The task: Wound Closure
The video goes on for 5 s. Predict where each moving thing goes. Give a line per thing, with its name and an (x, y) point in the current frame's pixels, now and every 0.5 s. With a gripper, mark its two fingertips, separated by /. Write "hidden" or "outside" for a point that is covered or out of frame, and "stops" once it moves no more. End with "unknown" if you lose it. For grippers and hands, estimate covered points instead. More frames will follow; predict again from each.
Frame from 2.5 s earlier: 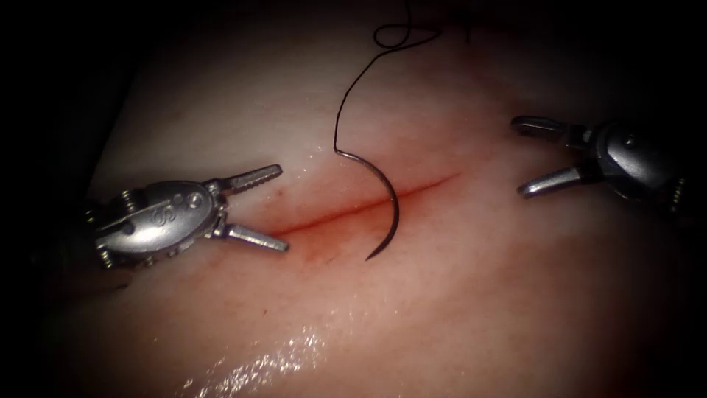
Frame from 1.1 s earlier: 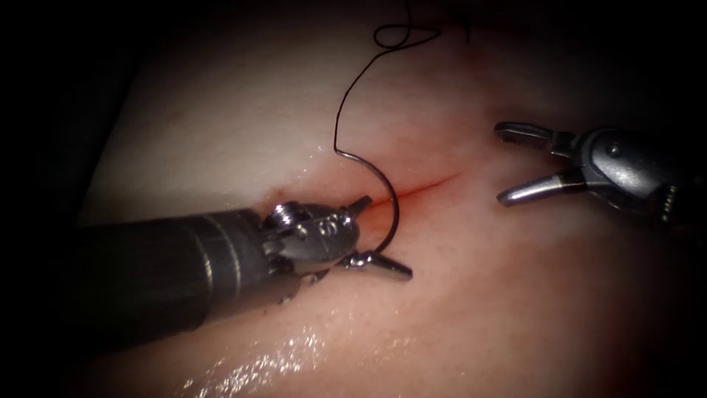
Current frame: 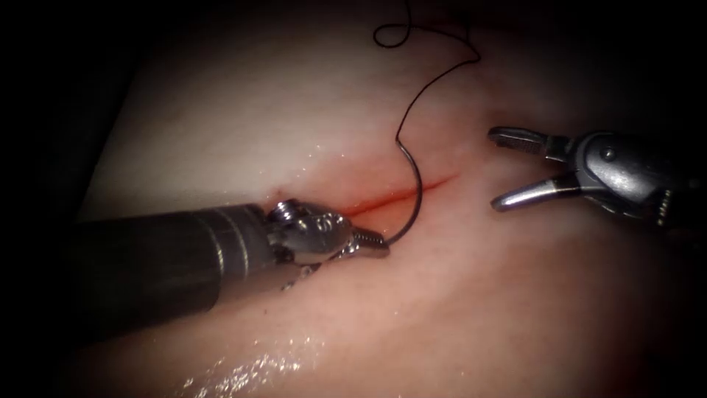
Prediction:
curved suture needle: (409, 196) (398, 181) (402, 164) (408, 167) (413, 168) (419, 164) (411, 169) (400, 191) (398, 196) (384, 202) (380, 197)
black suture thread: (425, 55) (415, 48) (414, 41) (413, 38) (411, 36) (407, 32) (412, 40) (390, 54) (388, 59) (378, 61) (389, 60)
left gripper: (386, 240)/(389, 251) (372, 227)/(376, 237) (369, 211)/(374, 224) (373, 217)/(379, 230) (370, 210)/(383, 239) (335, 153)/(389, 262) (354, 148)/(395, 233) (382, 168)/(406, 236) (392, 181)/(408, 234) (407, 205)/(411, 222) (406, 201)/(407, 210)
right gripper: (489, 134)/(493, 206) (454, 135)/(444, 164) (429, 135)/(391, 171) (408, 134)/(390, 155) (392, 128)/(390, 137) (399, 104)/(394, 116) (385, 100)/(382, 117) (365, 123)/(365, 145) (362, 129)/(362, 153) (349, 134)/(349, 158) (350, 127)/(348, 163)

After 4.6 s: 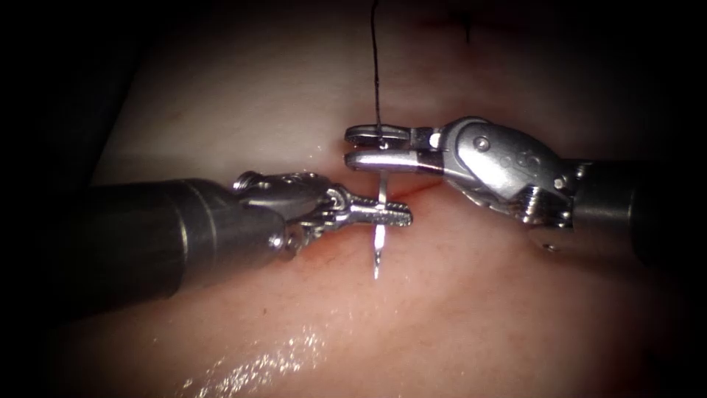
curved suture needle: (381, 203) (380, 196) (379, 196) (379, 200) (381, 199) (384, 185) (357, 179) (320, 167) (290, 155) (285, 148) (284, 161)
black suture thread: (376, 62) (392, 60) (391, 61) (393, 62) (394, 61) (408, 51) (380, 53) (328, 56) (286, 59) (277, 64) (277, 80)
left gripper: (410, 210)/(411, 220) (405, 199)/(405, 208) (403, 200)/(403, 209) (405, 201)/(405, 211) (409, 200)/(409, 210) (351, 144)/(393, 230) (255, 202)/(284, 308) (286, 248)/(300, 300) (310, 284)/(312, 294) stops
right gripper: (346, 135)/(346, 159) (351, 125)/(349, 164) (357, 107)/(357, 185) (354, 111)/(350, 165) (352, 132)/(350, 155) (359, 119)/(357, 140) (330, 117)/(330, 140) (290, 115)/(291, 137) (257, 113)/(259, 135) (253, 113)/(254, 134) (252, 133)/(254, 154)

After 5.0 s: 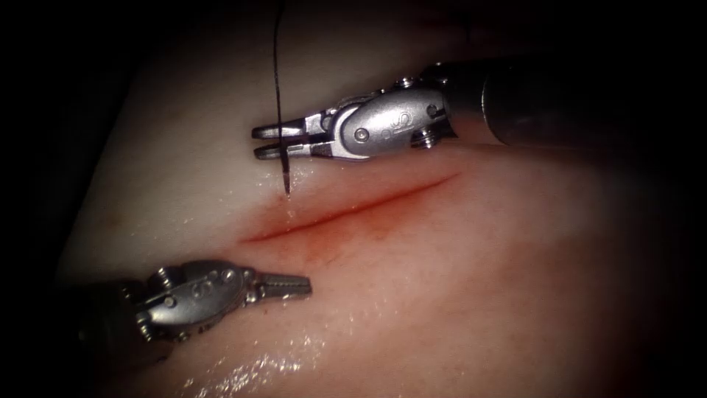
curved suture needle: (284, 161) (294, 187) (300, 207) (306, 220) (310, 230) (307, 235) (299, 237) (293, 240) (296, 250) (298, 259) (299, 259)
black suture thread: (277, 80) (298, 90) (316, 99) (332, 106) (343, 114) (336, 117) (317, 116) (305, 119) (319, 131) (329, 142) (331, 142)
left gripper: (308, 282)/(310, 292) (292, 278)/(293, 288) (277, 279)/(279, 290) (281, 275)/(283, 285) (284, 271)/(287, 281) (288, 274)/(290, 283) (294, 278)/(296, 288) (299, 282)/(301, 292) (295, 284)/(298, 295) stops
right gripper: (252, 133)/(254, 154) (261, 160)/(263, 179) (268, 180)/(270, 199) (274, 192)/(276, 212) (279, 202)/(279, 224) (276, 206)/(276, 230) (269, 206)/(268, 232) (263, 208)/(262, 235) (266, 217)/(266, 243) (268, 224)/(268, 249) (268, 223)/(268, 247)

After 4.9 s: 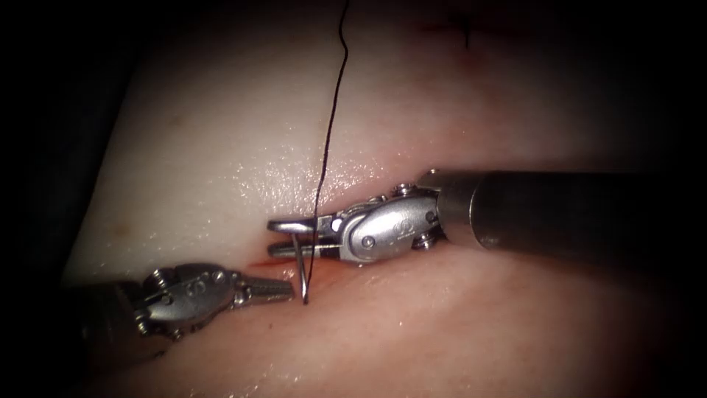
curved suture needle: (298, 261) (300, 253) (300, 251) (293, 247) (295, 249) (303, 255) (307, 251) (308, 238) (310, 231) (307, 222) (302, 223)
black suture thread: (329, 143) (337, 139) (336, 137) (326, 134) (330, 138) (342, 146) (348, 145) (343, 134) (345, 127) (337, 114) (329, 111)
right gripper: (268, 226)/(268, 250) (267, 213)/(267, 235) (265, 211)/(265, 233) (262, 209)/(261, 229) (269, 209)/(269, 240) (282, 212)/(284, 262) (288, 209)/(293, 264) (280, 197)/(285, 253) (278, 195)/(279, 228) (275, 193)/(275, 213) (272, 198)/(272, 218)

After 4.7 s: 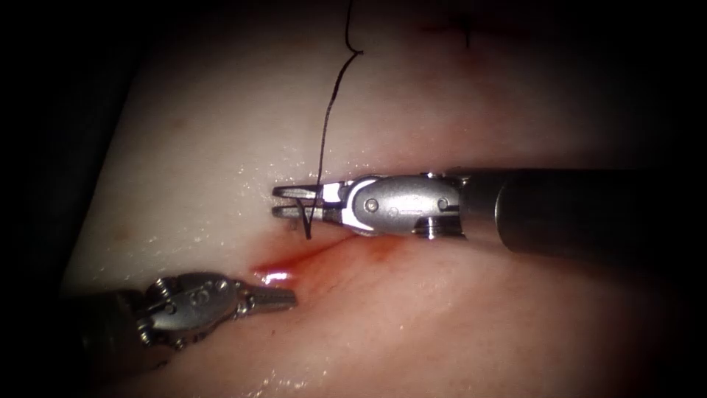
curved suture needle: (303, 217) (302, 228) (301, 239) (296, 228) (289, 204) (288, 200) (289, 201) (291, 202) (287, 214) (285, 231) (282, 238)
black suture thread: (330, 106) (329, 114) (328, 121) (323, 97) (316, 52) (315, 43) (315, 42) (315, 42) (309, 47) (296, 58) (280, 64)
left gripper: (294, 293)/(296, 304) (292, 293)/(294, 304) (290, 294)/(292, 305) (292, 294)/(294, 306) (296, 295)/(298, 306) (304, 295)/(306, 306) (313, 294)/(314, 306) (321, 294)/(323, 306) (313, 294)/(315, 306) (309, 298)/(310, 310) (304, 300)/(305, 312)
right gripper: (273, 191)/(273, 211) (272, 202)/(271, 223) (271, 212)/(270, 234) (268, 199)/(265, 218) (265, 171)/(259, 183) (264, 166)/(258, 176) (263, 168)/(259, 177) (263, 170)/(260, 178) (259, 188)/(258, 197) (257, 209)/(255, 219) (251, 204)/(249, 220)

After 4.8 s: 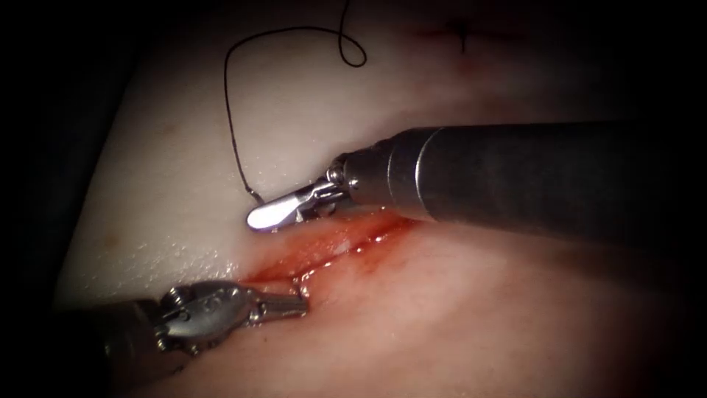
curved suture needle: (282, 240) (283, 236) (285, 232) (287, 226) (289, 216) (287, 243) (288, 253) (296, 241) (299, 235) (297, 228) (305, 252)
black suture thread: (276, 66) (286, 61) (297, 56) (310, 54) (327, 56) (330, 68) (327, 72) (329, 69) (330, 67) (329, 64) (331, 72)
left gripper: (305, 300)/(306, 312) (304, 300)/(305, 311) (302, 300)/(303, 311) (301, 301)/(302, 312) (298, 303)/(299, 315) (297, 306)/(298, 318) (286, 301)/(289, 321) (288, 279)/(301, 325) (307, 261)/(320, 307) (326, 253)/(331, 274) (333, 270)/(339, 293)
right gripper: (251, 213)/(249, 223) (250, 189)/(250, 215) (250, 165)/(251, 207) (253, 152)/(254, 194) (262, 155)/(258, 175) (262, 188)/(256, 200) (281, 187)/(281, 207) (327, 163)/(331, 190) (346, 160)/(352, 191) (345, 166)/(350, 199) (353, 136)/(359, 179)

